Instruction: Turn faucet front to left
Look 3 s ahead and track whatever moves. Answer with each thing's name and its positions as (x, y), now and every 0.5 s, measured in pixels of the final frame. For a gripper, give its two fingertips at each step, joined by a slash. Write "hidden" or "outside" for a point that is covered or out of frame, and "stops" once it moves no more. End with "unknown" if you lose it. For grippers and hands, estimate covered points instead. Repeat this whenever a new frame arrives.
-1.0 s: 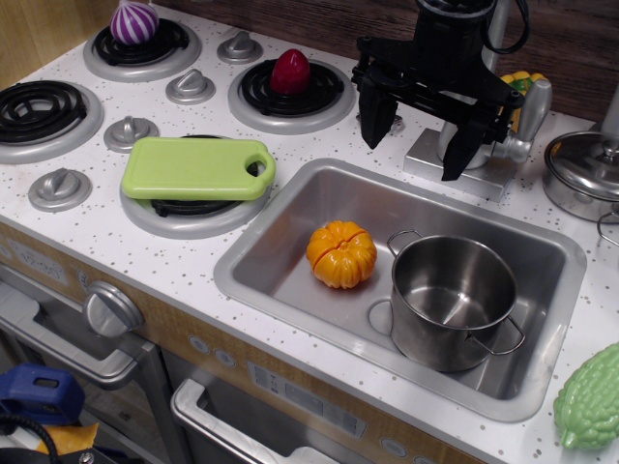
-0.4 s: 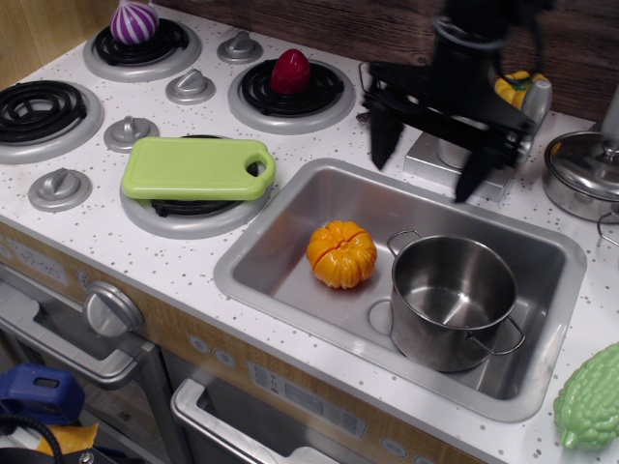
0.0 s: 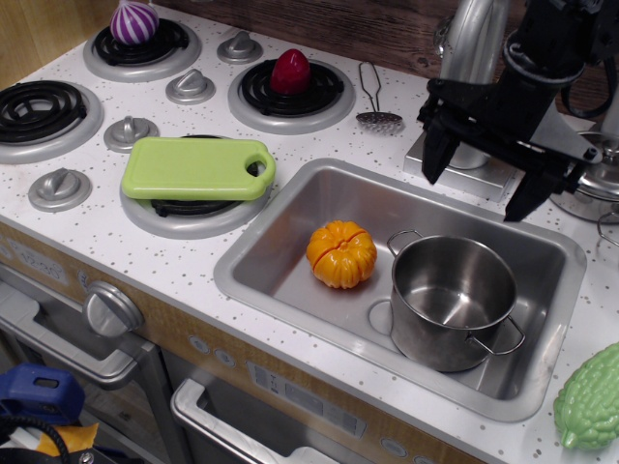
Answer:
silver faucet spout: (476, 41) (472, 40) (458, 35) (446, 28) (438, 19) (441, 15) (444, 14)
black robot gripper: (430, 184)/(509, 221) (445, 144)/(518, 185) (426, 120)/(490, 163) (401, 91)/(460, 131) (382, 71)/(434, 108) (383, 65)/(430, 101) (385, 62)/(430, 98)

